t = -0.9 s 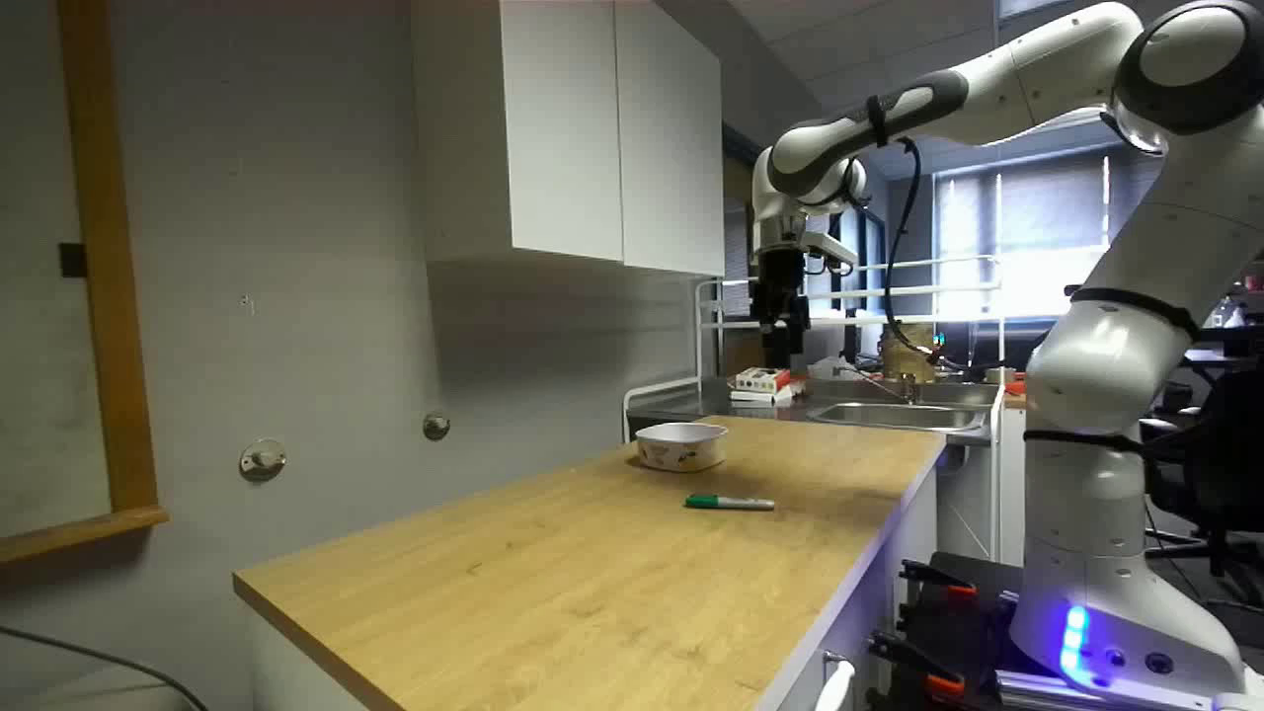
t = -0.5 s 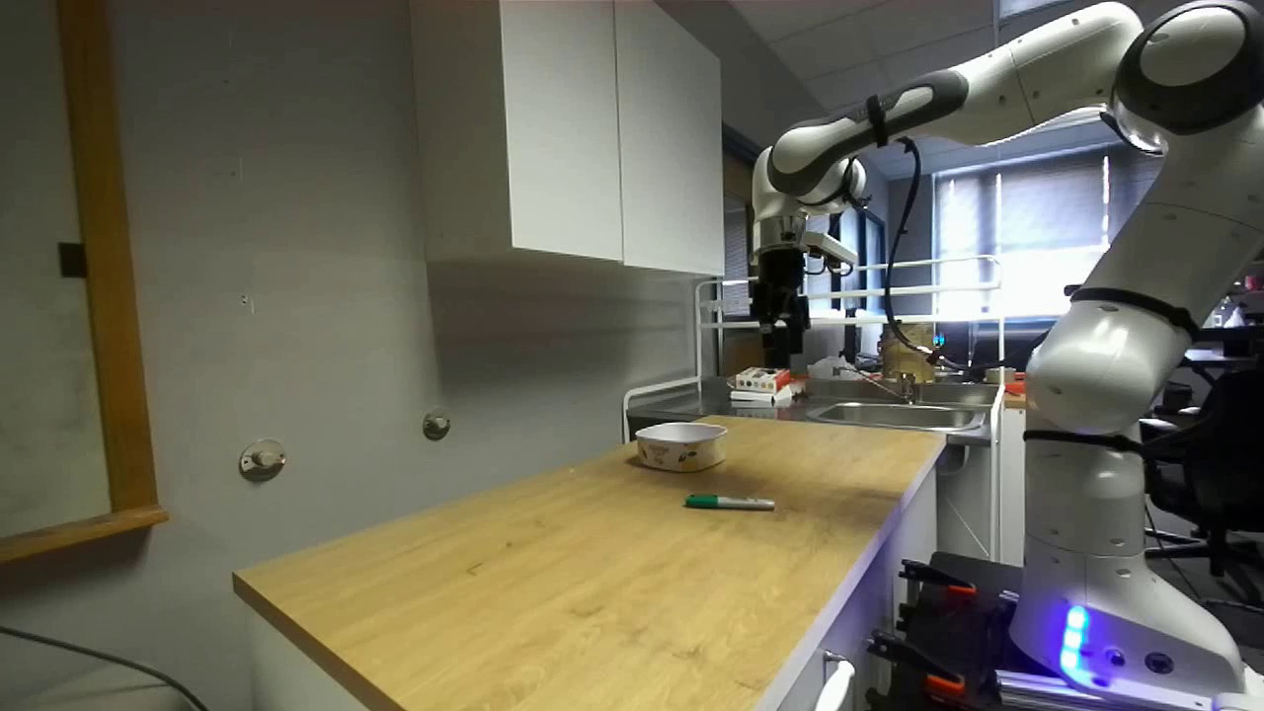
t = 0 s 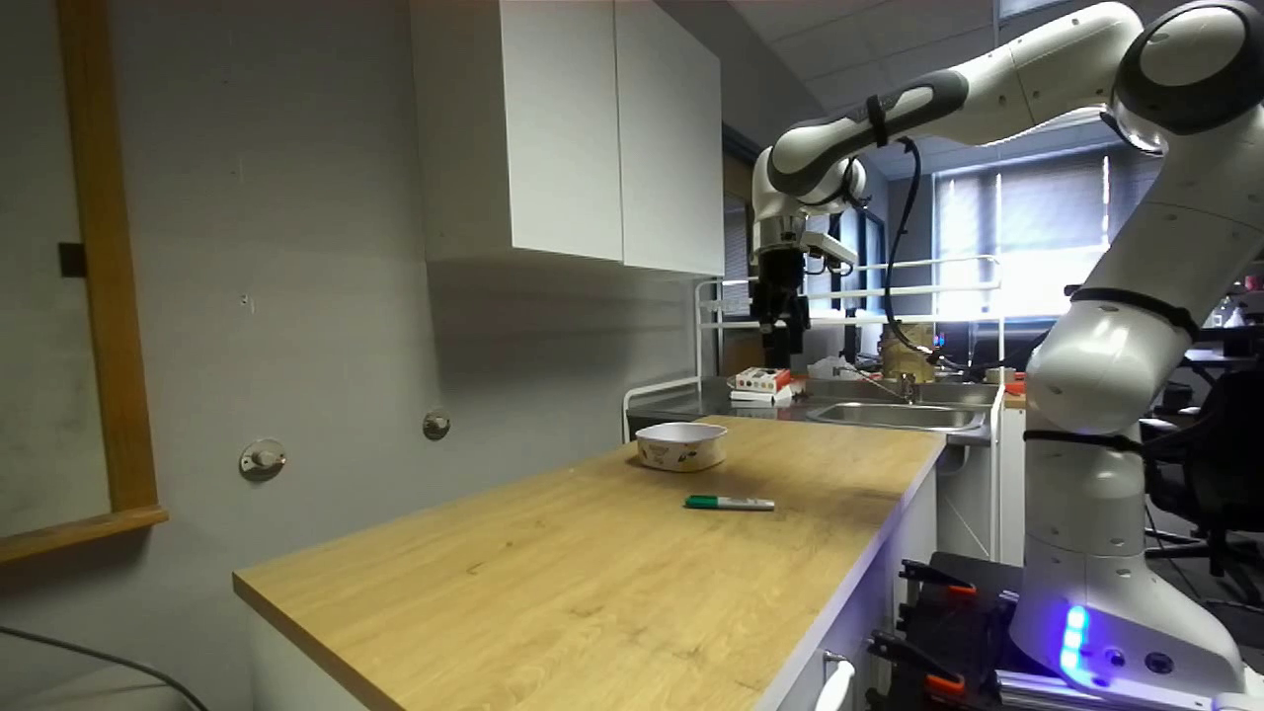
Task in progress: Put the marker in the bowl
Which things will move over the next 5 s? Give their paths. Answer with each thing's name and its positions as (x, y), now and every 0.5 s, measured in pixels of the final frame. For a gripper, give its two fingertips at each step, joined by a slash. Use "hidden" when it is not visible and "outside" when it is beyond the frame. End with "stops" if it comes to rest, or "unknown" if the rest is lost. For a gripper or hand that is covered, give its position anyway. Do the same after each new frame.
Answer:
green-capped marker: (729, 504) (729, 504) (729, 504) (729, 504) (729, 504) (729, 503) (727, 495) (718, 479) (696, 426) (687, 403) (681, 384)
gripper: (795, 352)/(770, 348) (790, 354)/(766, 352) (755, 385)/(737, 392) (728, 434)/(721, 445) (721, 476)/(721, 489) (725, 503)/(727, 516) (725, 507)/(726, 512) (722, 497)/(722, 498) (699, 452)/(699, 453) (686, 397)/(686, 398) (685, 366)/(684, 367)

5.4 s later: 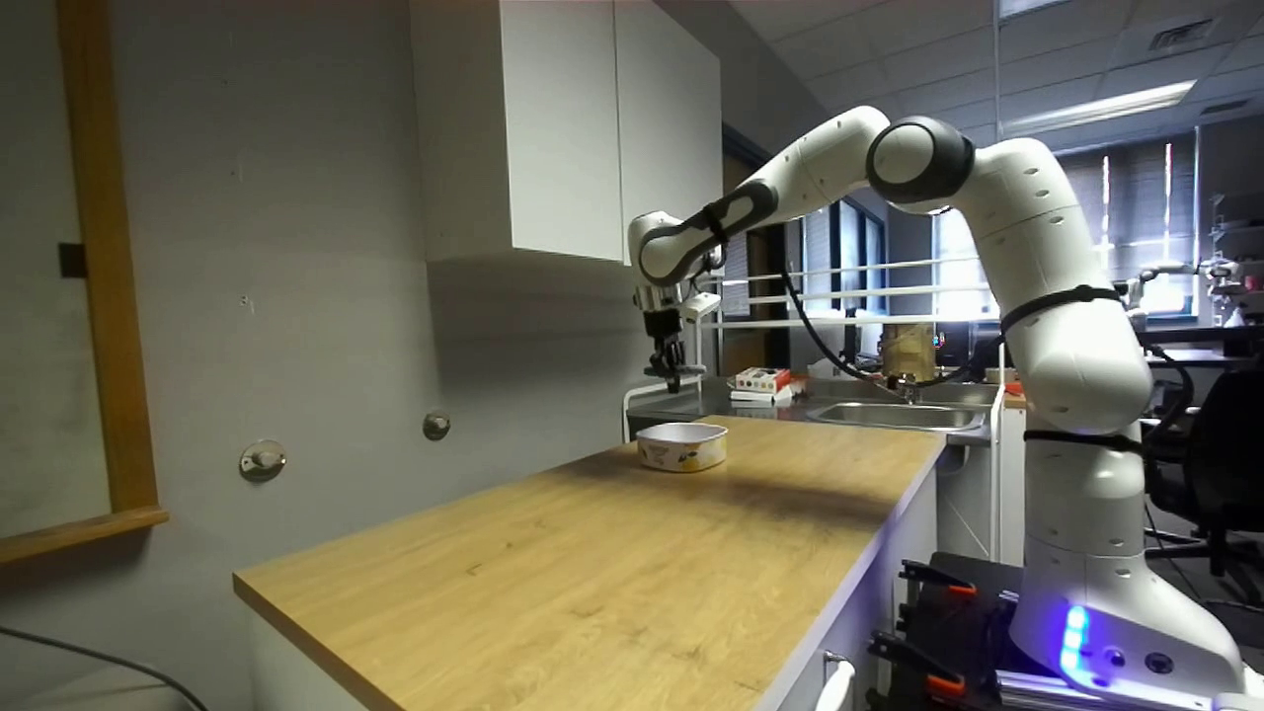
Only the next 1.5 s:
green-capped marker: (675, 369) (678, 397) (680, 424) (681, 442)
gripper: (676, 388)/(675, 389) (678, 424)/(677, 425) (687, 432)/(682, 435) (690, 423)/(675, 433)

